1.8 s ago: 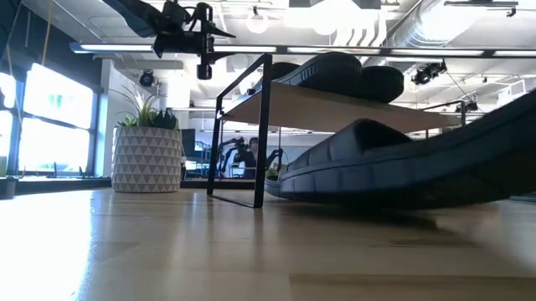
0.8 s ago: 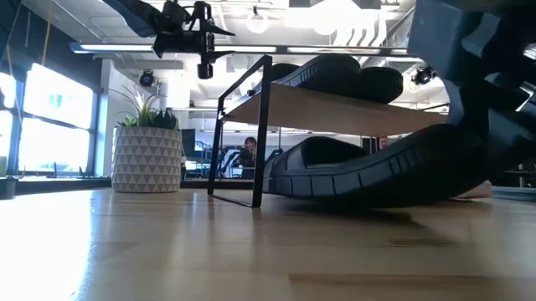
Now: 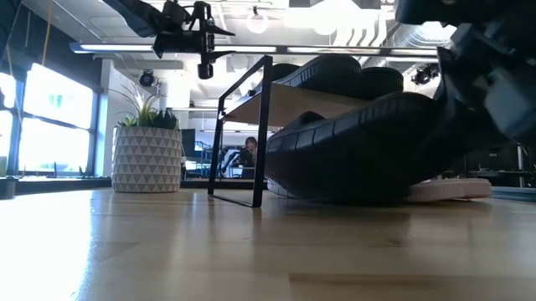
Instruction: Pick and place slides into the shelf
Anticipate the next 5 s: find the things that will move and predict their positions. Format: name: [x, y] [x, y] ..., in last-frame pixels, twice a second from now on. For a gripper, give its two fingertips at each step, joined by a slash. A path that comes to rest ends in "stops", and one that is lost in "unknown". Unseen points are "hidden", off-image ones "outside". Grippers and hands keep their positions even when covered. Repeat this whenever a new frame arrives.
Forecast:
black slide sandal: [352, 150] [333, 144] [315, 137] [298, 133] [290, 145] [286, 155] [287, 158] [289, 163] stops
robot's right gripper: [417, 159]/[417, 154] [380, 143]/[381, 138] [366, 130]/[367, 126] [345, 132]/[347, 127] [330, 149]/[331, 145] [326, 167]/[331, 155] [319, 169]/[333, 153] [349, 167]/[367, 149] [392, 115]/[414, 112] outside outside

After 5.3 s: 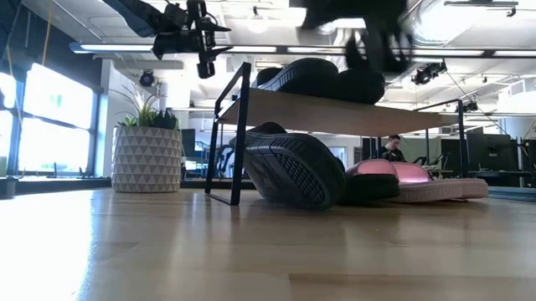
black slide sandal: [291, 166] [291, 166] [276, 166] [273, 166] [273, 166] [273, 166] [273, 167] [272, 167] [272, 167] [269, 168] [263, 170]
robot's left gripper: [233, 43]/[232, 28] [233, 45]/[231, 30] [236, 38]/[233, 23] outside [165, 4]/[164, 3] [186, 81]/[186, 81] [200, 110]/[200, 110] [220, 132]/[220, 132] [224, 135]/[224, 135] [230, 143]/[230, 143] [225, 166]/[225, 166]
robot's right gripper: [304, 23]/[304, 23] [321, 144]/[321, 144] [318, 164]/[318, 164] [315, 165]/[315, 165] [315, 166]/[315, 166] [316, 166]/[316, 166] [315, 165]/[315, 165] [312, 162]/[312, 162] [313, 163]/[313, 163] [310, 166]/[310, 166] [309, 166]/[309, 166]

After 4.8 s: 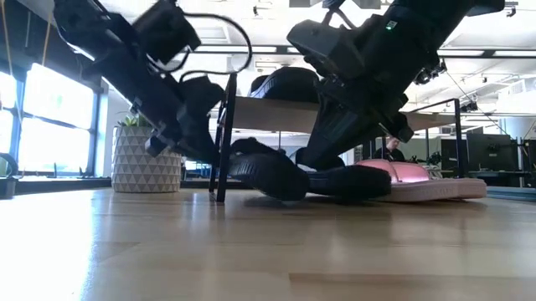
black slide sandal: [264, 170] [263, 171] [263, 171] [263, 171] [263, 171] [261, 174] [259, 179] stops
black slide sandal: [338, 176] [337, 176] [337, 176] [337, 176] [337, 176] [333, 178] [329, 180] [327, 181] stops
robot's left gripper: [227, 159]/[227, 159] [215, 173]/[216, 173] [214, 172]/[214, 172] [206, 176]/[206, 176] [212, 171]/[212, 171] [212, 172]/[212, 172] [212, 172]/[212, 172] [212, 172]/[212, 172] [211, 174]/[211, 174] [201, 178]/[201, 178] [210, 187]/[210, 187]
robot's right gripper: [307, 165]/[307, 165] [316, 169]/[316, 169] [373, 136]/[373, 136] [413, 156]/[413, 156] [323, 158]/[323, 158] [306, 175]/[306, 175] [303, 191]/[303, 191] [305, 189]/[305, 189] [308, 198]/[308, 198] [337, 160]/[337, 160] [354, 185]/[354, 185]

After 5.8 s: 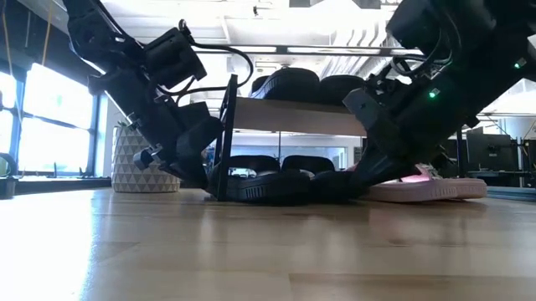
pink slide sandal: [394, 183] [394, 183] [394, 183] [394, 183] [394, 183] [394, 183] [394, 183] [394, 183] [394, 183] [384, 182] [380, 182]
robot's right gripper: [351, 186]/[351, 186] [349, 193]/[349, 193] [311, 179]/[311, 179] [294, 180]/[294, 180] [294, 182]/[294, 182] [303, 184]/[303, 184] [445, 155]/[445, 155] [471, 175]/[471, 175] [463, 194]/[463, 194] [435, 190]/[435, 190] [427, 193]/[427, 193]

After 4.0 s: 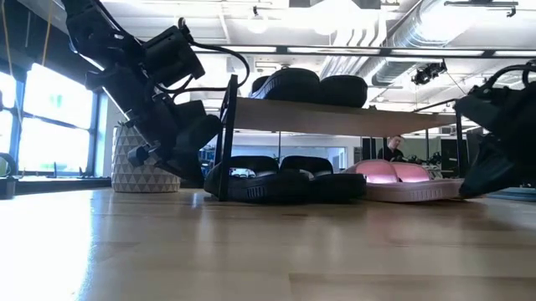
pink slide sandal: [394, 183] [384, 182] [380, 182] stops
pink slide sandal: [430, 182] [429, 182] [428, 182] [427, 182] [427, 182] [427, 182] [425, 182] [422, 182] stops
robot's left gripper: [207, 180]/[207, 180] [207, 180]/[207, 180] [207, 180]/[207, 180] [206, 180]/[206, 180] [207, 179]/[207, 179] [207, 179]/[207, 179] [207, 179]/[207, 179] [207, 178]/[207, 178] [207, 178]/[207, 178] [206, 178]/[206, 178] [195, 175]/[195, 175]
robot's right gripper: [463, 194]/[463, 194] [435, 190]/[435, 190] [427, 193]/[427, 193] [446, 170]/[446, 170] [478, 181]/[478, 181] [471, 194]/[471, 194] [460, 196]/[460, 196] [443, 191]/[443, 191] [420, 186]/[420, 186] [423, 189]/[423, 189] [468, 209]/[468, 209]

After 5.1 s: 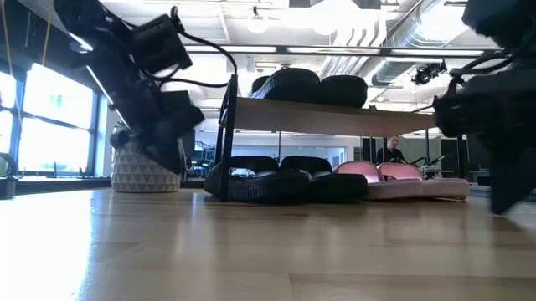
robot's left gripper: [187, 171]/[187, 171] [146, 108]/[146, 108] outside outside outside outside outside outside [138, 4]/[138, 4] [143, 36]/[143, 36] [150, 75]/[150, 75]
robot's right gripper: [488, 212]/[488, 212] outside outside outside outside outside outside outside outside [430, 1]/[430, 1] [416, 36]/[416, 36]

